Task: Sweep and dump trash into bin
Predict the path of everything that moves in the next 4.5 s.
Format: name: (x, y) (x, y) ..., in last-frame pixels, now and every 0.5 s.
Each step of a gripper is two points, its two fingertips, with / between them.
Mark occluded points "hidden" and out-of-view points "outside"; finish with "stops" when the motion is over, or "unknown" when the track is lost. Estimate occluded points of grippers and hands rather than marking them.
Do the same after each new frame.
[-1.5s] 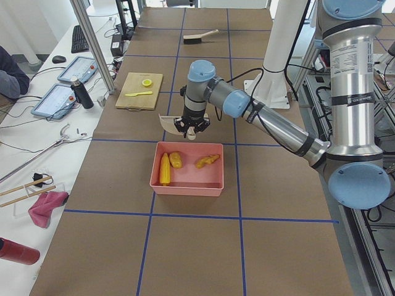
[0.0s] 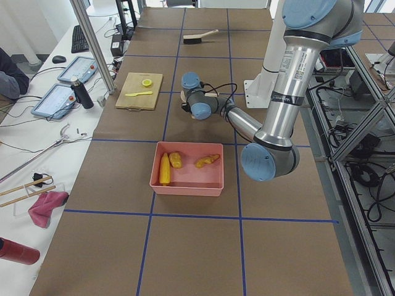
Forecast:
robot's left gripper: (193, 114)/(199, 115) (193, 112)/(199, 113) (190, 110)/(201, 111) (179, 105)/(194, 106) (160, 128)/(178, 124) (157, 174)/(173, 161) (175, 217)/(183, 194) (188, 245)/(191, 219) (190, 256)/(192, 228) (189, 257)/(191, 229)

